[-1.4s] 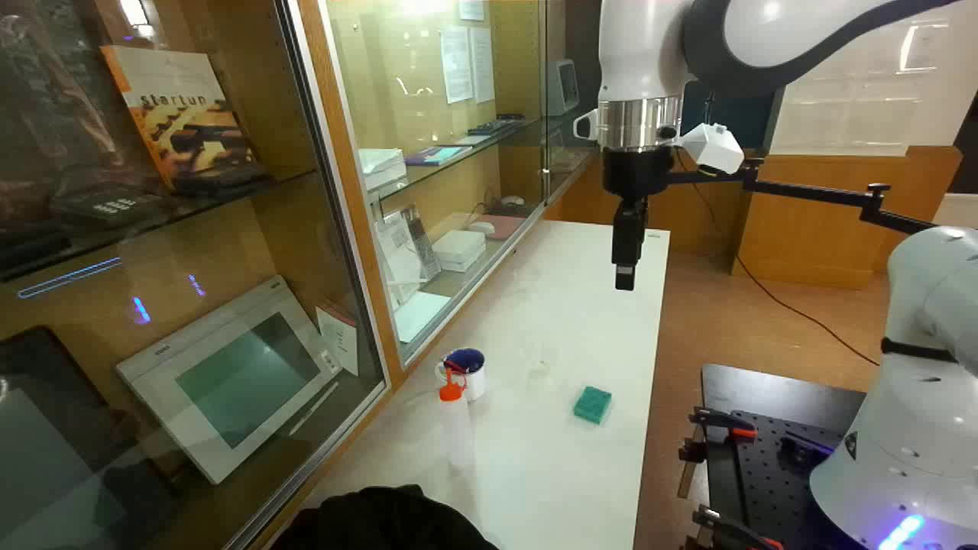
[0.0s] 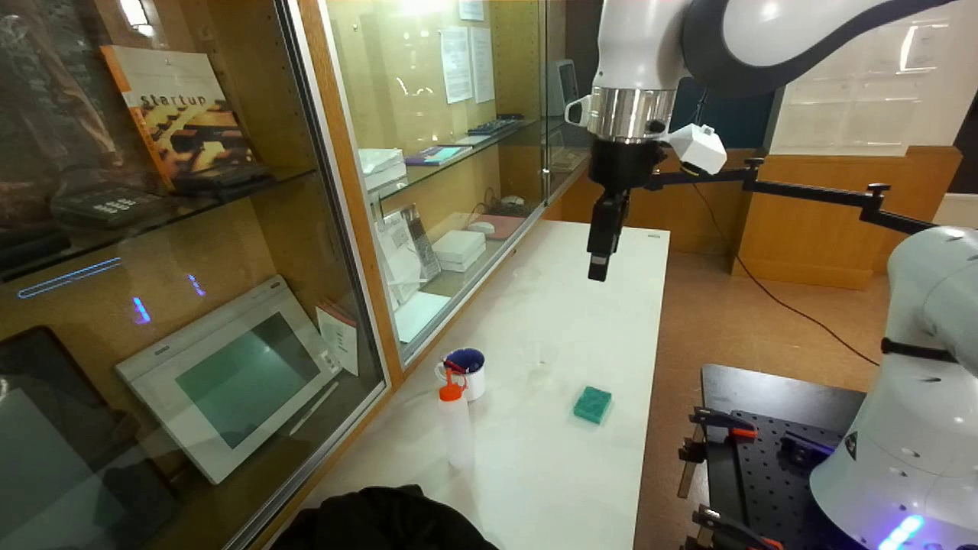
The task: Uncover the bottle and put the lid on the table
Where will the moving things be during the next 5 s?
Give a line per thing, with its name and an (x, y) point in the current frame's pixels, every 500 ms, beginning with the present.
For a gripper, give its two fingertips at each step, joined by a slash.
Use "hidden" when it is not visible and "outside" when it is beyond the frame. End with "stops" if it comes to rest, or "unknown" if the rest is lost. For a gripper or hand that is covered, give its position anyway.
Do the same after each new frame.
orange nozzle lid: (451, 390) (451, 390) (451, 390) (451, 390) (451, 390) (451, 390) (451, 390) (451, 390) (443, 389) (432, 383) (443, 361)
gripper: (605, 252)/(595, 278) (548, 254)/(530, 277) (499, 282)/(474, 304) (478, 315)/(451, 339) (473, 326)/(446, 350) (461, 337)/(433, 362) (466, 353)/(439, 378) (469, 366)/(446, 387) (459, 378)/(452, 384) (450, 379)/(449, 380) (459, 355)/(458, 357)

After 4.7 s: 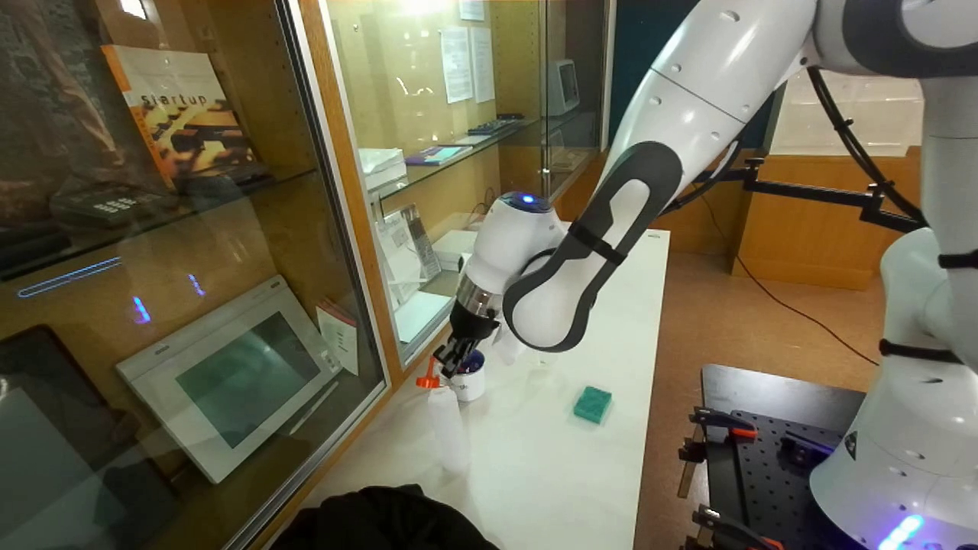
orange nozzle lid: (428, 379) (461, 348) (505, 342) (530, 365) (548, 382) (549, 396) (543, 421) (538, 434) (532, 447) stops
gripper: (448, 372)/(446, 373) (480, 338)/(479, 339) (522, 333)/(521, 334) (547, 358)/(545, 359) (566, 380)/(564, 381) (567, 387)/(565, 389) (554, 416)/(553, 417) (552, 439)/(551, 441) (555, 429)/(541, 446) (573, 396)/(542, 433) (571, 390)/(543, 425)

